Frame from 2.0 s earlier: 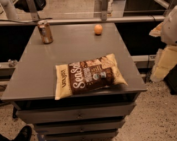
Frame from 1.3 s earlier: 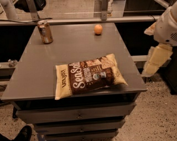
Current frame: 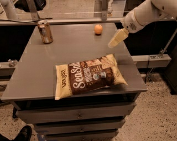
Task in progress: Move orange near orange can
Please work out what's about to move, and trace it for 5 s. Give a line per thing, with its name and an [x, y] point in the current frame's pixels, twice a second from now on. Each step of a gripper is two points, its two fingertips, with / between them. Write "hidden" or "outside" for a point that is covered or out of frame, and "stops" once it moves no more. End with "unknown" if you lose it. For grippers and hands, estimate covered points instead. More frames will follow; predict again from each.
orange fruit: [98, 29] [98, 29] [98, 29] [98, 29] [98, 29] [98, 29] [98, 29] [99, 29] [95, 28] [90, 26] [80, 24]
robot gripper: [110, 46]/[121, 21] [109, 46]/[121, 22] [104, 44]/[117, 23] [98, 41]/[112, 24] [92, 37]/[104, 23] [91, 35]/[102, 22] [90, 34]/[100, 22] [93, 31]/[98, 25] [90, 28]/[93, 24] [84, 27]/[88, 22] [75, 25]/[79, 20]

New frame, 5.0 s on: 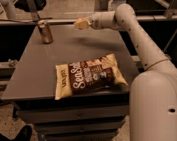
orange fruit: [80, 24] [71, 24] [62, 26] [59, 28] [56, 30] [54, 34] [53, 38] [54, 39] [55, 40] stops
robot gripper: [75, 25]/[79, 20] [65, 27]/[69, 20] [56, 30]/[60, 23] [53, 32]/[57, 25] [50, 34]/[54, 26] [49, 38]/[52, 30] [48, 42]/[50, 34] [49, 43]/[52, 35] [50, 44]/[53, 36] stops

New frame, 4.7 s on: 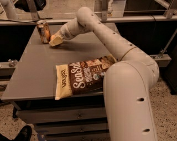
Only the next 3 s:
robot gripper: [50, 44]/[53, 36] [51, 44]/[54, 35] [51, 46]/[59, 31] [54, 46]/[63, 29] [62, 43]/[72, 27] [75, 40]/[85, 24] [88, 39]/[98, 22]

